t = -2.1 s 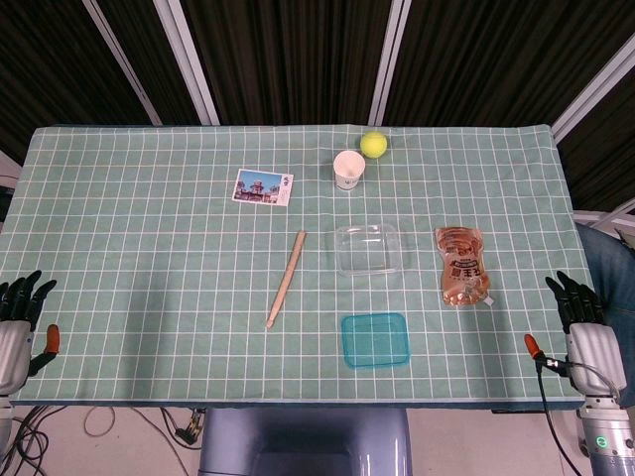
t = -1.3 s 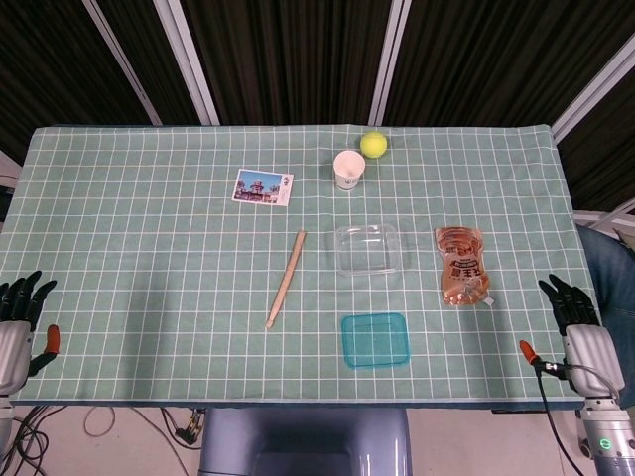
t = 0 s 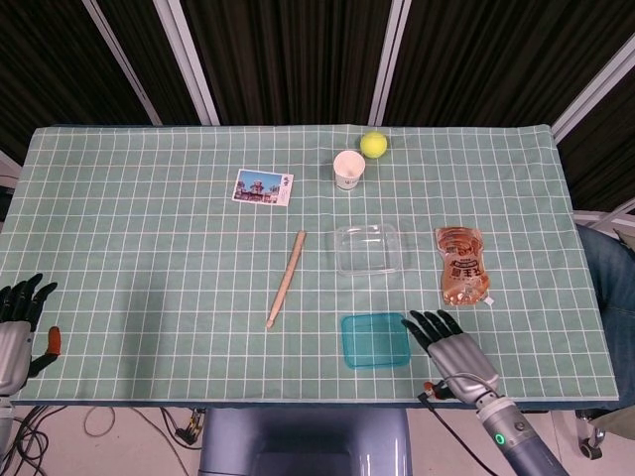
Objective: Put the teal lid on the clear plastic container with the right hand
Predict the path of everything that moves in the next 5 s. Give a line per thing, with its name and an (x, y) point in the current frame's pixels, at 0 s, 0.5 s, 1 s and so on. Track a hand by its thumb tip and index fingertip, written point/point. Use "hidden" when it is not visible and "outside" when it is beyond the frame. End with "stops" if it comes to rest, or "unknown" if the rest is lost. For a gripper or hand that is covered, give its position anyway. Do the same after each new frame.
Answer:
right robot hand: (426, 385)/(403, 320) (393, 381)/(367, 320) (383, 375)/(361, 317) (381, 376)/(356, 318) (379, 376)/(353, 317) (376, 373)/(352, 313) (375, 370)/(352, 311) stops

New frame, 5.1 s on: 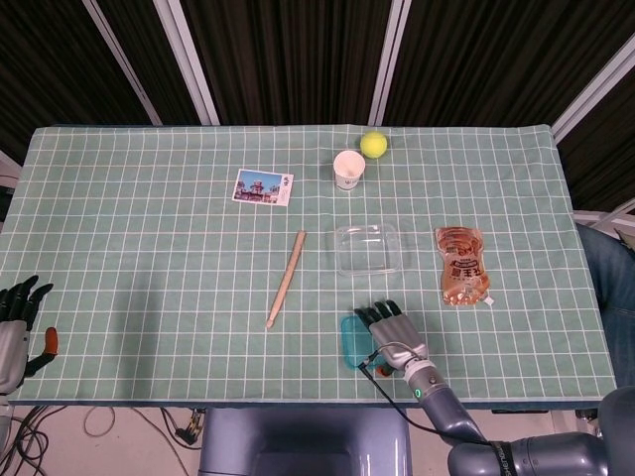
teal plastic lid: (375, 340) (375, 340) (375, 340) (374, 339) (371, 338) (370, 337) (376, 332) (393, 310) (390, 273) (374, 250) (364, 243)
right robot hand: (378, 368)/(355, 309) (377, 369)/(354, 310) (377, 369)/(355, 310) (376, 368)/(354, 309) (373, 367)/(352, 307) (375, 365)/(353, 306) (381, 360)/(358, 301) (396, 341)/(373, 278) (393, 305)/(371, 240) (375, 280)/(355, 218) (366, 270)/(345, 211)

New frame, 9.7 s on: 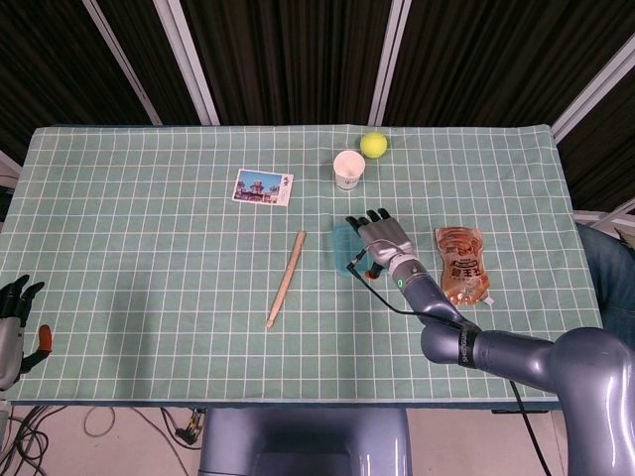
right robot hand: (366, 273)/(346, 218) (368, 274)/(348, 219) (368, 272)/(349, 220) (371, 271)/(352, 219) (368, 266)/(355, 227) (363, 263)/(357, 247) (351, 269)/(348, 263) (344, 268)/(343, 264) (339, 266)/(339, 262) stops

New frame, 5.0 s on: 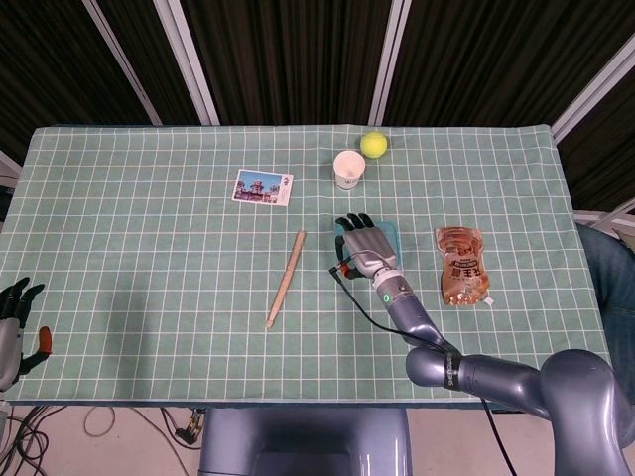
right robot hand: (341, 263)/(340, 260) (345, 269)/(343, 265) (346, 268)/(344, 264) (368, 229)/(367, 225) (380, 225)/(380, 221) (383, 227)/(383, 223) (384, 229)/(384, 225) (386, 230)/(386, 226) stops

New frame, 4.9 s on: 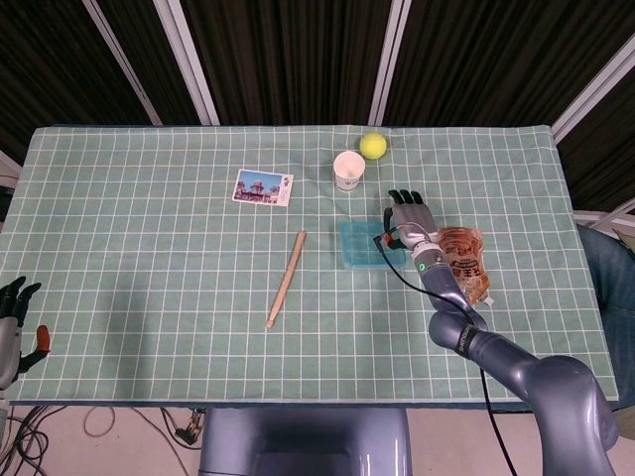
right robot hand: (386, 234)/(386, 230) (385, 235)/(386, 231) (386, 234)/(387, 230) (392, 229)/(392, 226) (397, 263)/(397, 259) (394, 266)/(394, 262) (390, 266)/(390, 262) (387, 266)/(387, 262) (389, 265)/(389, 262) (391, 263)/(391, 259) (394, 258)/(394, 254)

